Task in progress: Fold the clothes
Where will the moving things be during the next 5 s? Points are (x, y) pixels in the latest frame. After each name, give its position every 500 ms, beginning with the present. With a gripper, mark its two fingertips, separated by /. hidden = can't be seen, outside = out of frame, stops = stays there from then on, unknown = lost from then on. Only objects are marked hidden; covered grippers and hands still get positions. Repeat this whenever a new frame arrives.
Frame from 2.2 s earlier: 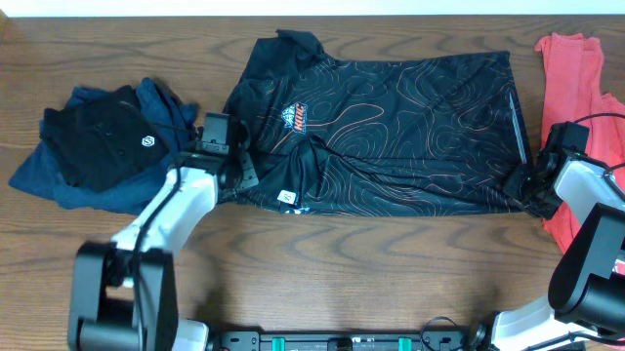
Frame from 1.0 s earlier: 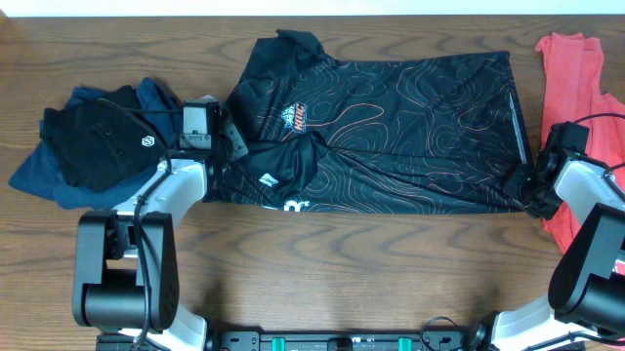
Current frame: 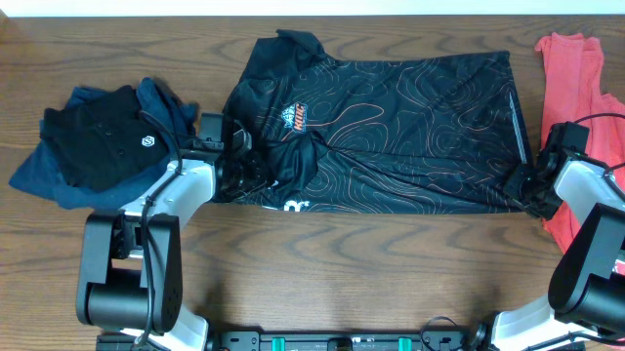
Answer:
robot's left gripper: (265, 184)/(273, 180) (238, 174)/(250, 169) (263, 141)/(276, 139) (267, 180)/(280, 178) stops
robot's right gripper: (512, 198)/(523, 205) (512, 198)/(523, 206) (512, 198)/(523, 205) (505, 188)/(519, 197) (522, 176)/(538, 186) (521, 179)/(536, 190) (521, 182)/(531, 188) (520, 181)/(533, 189) (523, 179)/(530, 184) (527, 178)/(527, 178) (526, 138)/(526, 138)

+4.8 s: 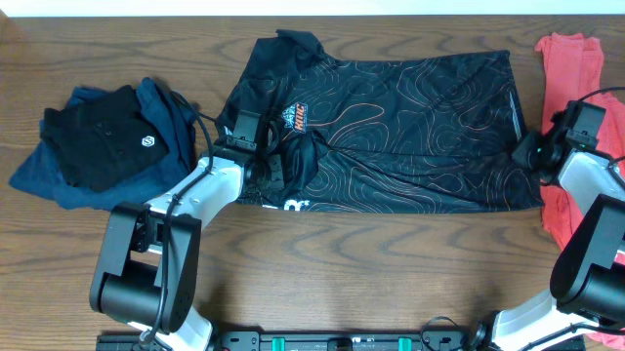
black patterned jersey: (377, 134) (377, 133) (375, 139) (373, 145) (375, 160) (380, 173) (381, 175) (380, 176) (378, 177) (374, 180) (369, 185)
robot's left gripper: (265, 179)/(279, 177) (265, 178)/(279, 176) (261, 180)/(276, 178) (256, 192)/(270, 190) (244, 230)/(259, 229) (245, 233)/(261, 232) (238, 224)/(257, 222) (237, 196)/(261, 194) (222, 213)/(246, 208) (220, 232)/(243, 224) (216, 248)/(240, 238)
robot's right gripper: (524, 153)/(524, 153) (521, 134)/(531, 143) (517, 168)/(529, 176) (516, 192)/(525, 198) (523, 223)/(528, 226) (531, 247)/(537, 251) (535, 243)/(542, 249) stops

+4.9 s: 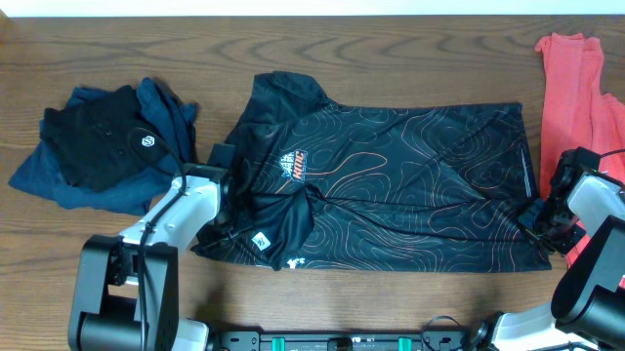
robot's left gripper: (217, 246)/(240, 236) (208, 218)/(240, 206) (218, 158)/(254, 153) (232, 101)/(268, 101) (234, 89)/(266, 87) (247, 91)/(275, 90) (268, 98)/(269, 98) (268, 103)/(269, 103) stops
robot's right gripper: (535, 242)/(542, 248) (536, 203)/(556, 223) (531, 179)/(555, 200) (527, 181)/(551, 201) (526, 184)/(550, 204) (525, 184)/(550, 204) (528, 182)/(550, 200) (519, 143)/(548, 158) (493, 107)/(521, 117) (497, 99)/(523, 107) (507, 103)/(508, 103)

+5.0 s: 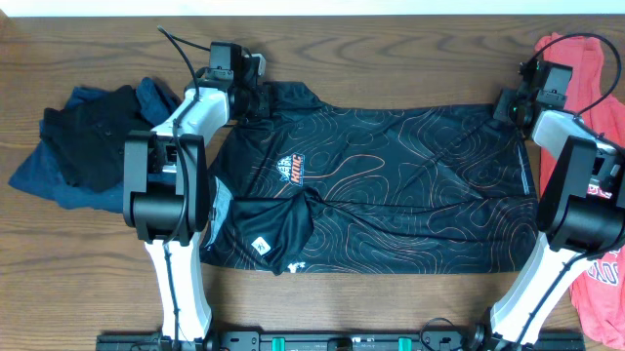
black patterned jersey: (369, 187) (369, 192) (369, 204) (370, 218) (372, 222) stops
robot's left gripper: (268, 105)/(270, 105) (266, 110)/(266, 110) (247, 128)/(248, 127) (238, 166)/(239, 165) (241, 202)/(242, 202) (251, 220)/(252, 220) (239, 231)/(250, 229) (244, 216)/(254, 214) (265, 211)/(276, 210) (260, 234)/(270, 234) (246, 225)/(258, 224)
robot's right gripper: (507, 103)/(508, 103) (512, 114)/(512, 114) (536, 136)/(536, 136) (533, 175)/(533, 175) (541, 186)/(541, 186) (547, 205)/(549, 206) (548, 213)/(552, 215) (544, 212)/(550, 214) (522, 211)/(547, 220) (510, 213)/(543, 224) (511, 207)/(538, 219)

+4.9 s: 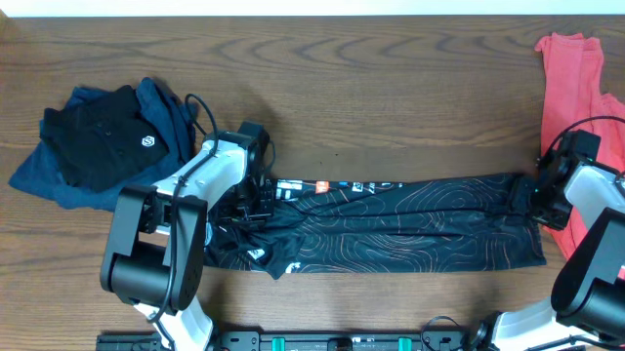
black patterned jersey: (374, 226) (372, 225) (371, 224) (369, 224) (368, 224) (379, 220) (379, 219) (370, 220) (360, 220) stops
robot's left gripper: (249, 228)/(259, 228) (244, 222)/(255, 221) (245, 225)/(257, 224) (250, 216)/(261, 215) (257, 217)/(268, 216) (256, 194)/(268, 193) (254, 197)/(266, 196) stops
robot's right gripper: (511, 208)/(539, 219) (510, 203)/(537, 215) (508, 205)/(534, 216) (503, 210)/(526, 219) (508, 215)/(508, 215) (536, 204)/(536, 204) (529, 192)/(529, 192) (476, 196)/(476, 196) (437, 203)/(437, 203) (406, 201)/(419, 199) (412, 202)/(429, 200)

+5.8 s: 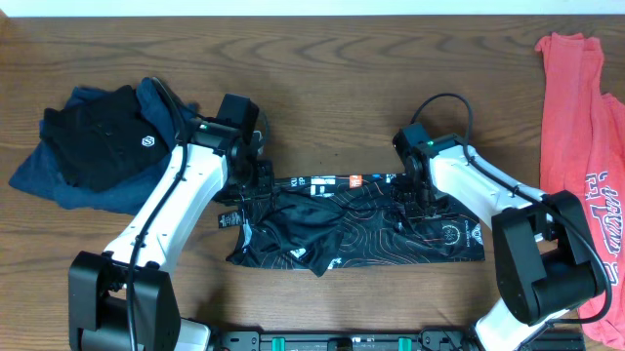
black patterned jersey: (357, 220) (357, 220) (357, 220) (357, 220) (357, 220) (357, 220) (357, 219) (355, 221) (351, 223) (308, 214) (312, 212)
robot's left gripper: (251, 197)/(269, 196) (251, 197)/(269, 196) (251, 197)/(269, 196) (251, 197)/(270, 196) (249, 197)/(271, 195) (240, 196)/(268, 195) (232, 216)/(260, 213) (237, 226)/(264, 223) (258, 229)/(260, 229) (209, 194)/(210, 194) (242, 192)/(243, 192)
robot's right gripper: (423, 220)/(442, 218) (432, 223)/(432, 223) (409, 238)/(412, 237) (392, 254)/(399, 251) (390, 197)/(414, 190) (398, 197)/(419, 193) (418, 197)/(441, 195) (418, 198)/(442, 197) (418, 199)/(442, 198) (419, 199)/(442, 198) (435, 202)/(459, 202)

